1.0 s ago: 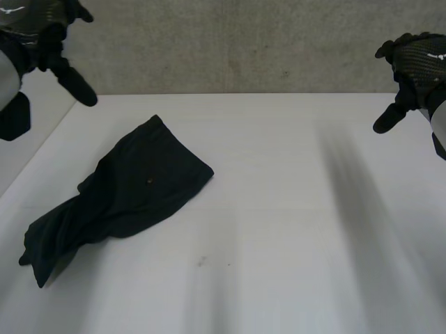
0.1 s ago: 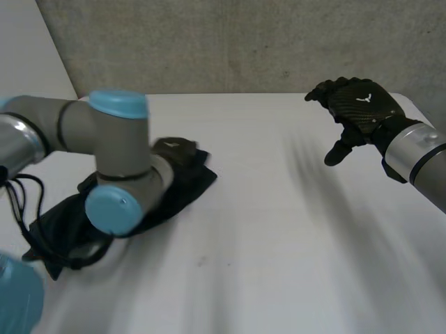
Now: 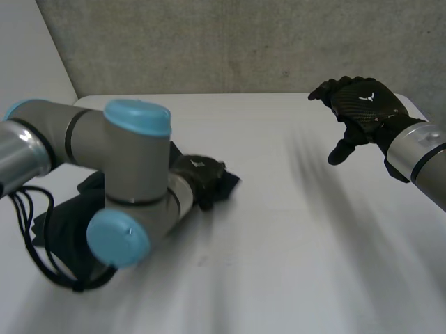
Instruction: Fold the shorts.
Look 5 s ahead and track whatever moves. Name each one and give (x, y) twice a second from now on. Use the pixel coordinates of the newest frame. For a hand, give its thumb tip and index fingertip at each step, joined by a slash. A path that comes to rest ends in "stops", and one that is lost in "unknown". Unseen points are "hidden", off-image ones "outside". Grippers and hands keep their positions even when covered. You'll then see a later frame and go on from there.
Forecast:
dark shorts: (129, 207) (139, 207) (150, 235) (147, 229) (145, 223) (143, 218) (155, 215) (168, 213) (178, 214) (185, 146) (192, 65)
left gloved robot hand: (208, 207)/(226, 176) (134, 231)/(147, 151) (115, 250)/(125, 175) (122, 270)/(134, 196) (129, 290)/(142, 217) (136, 310)/(151, 239) (131, 265)/(148, 207) (127, 220)/(145, 176) (127, 201)/(144, 170) (130, 212)/(146, 191) outside
right gloved robot hand: (332, 161)/(310, 98) (269, 222)/(233, 159) (231, 244)/(194, 186) (238, 227)/(209, 182) (245, 210)/(224, 178) (252, 193)/(238, 174) (263, 194)/(240, 157) (273, 196)/(242, 140) (273, 203)/(245, 157) (263, 213)/(249, 197) outside

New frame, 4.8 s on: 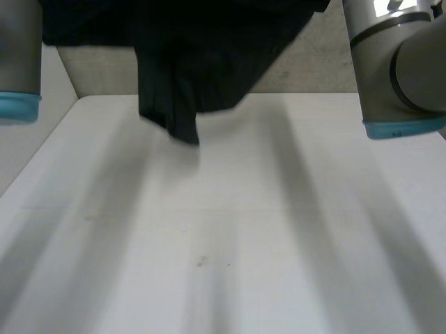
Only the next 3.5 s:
dark shorts: (188, 38) (199, 106) (209, 174) (215, 193) (227, 205) (243, 210) (244, 198) (244, 198)
left gloved robot hand: outside outside (142, 273)/(151, 235) (123, 266)/(136, 230) (135, 233)/(149, 206) (180, 175)/(189, 157) (183, 150)/(191, 124) (174, 148)/(186, 113)
right gloved robot hand: outside outside (295, 225)/(287, 202) (314, 224)/(299, 202) (325, 219)/(308, 200) (317, 190)/(302, 170) (315, 168)/(299, 138) (324, 186)/(307, 157)

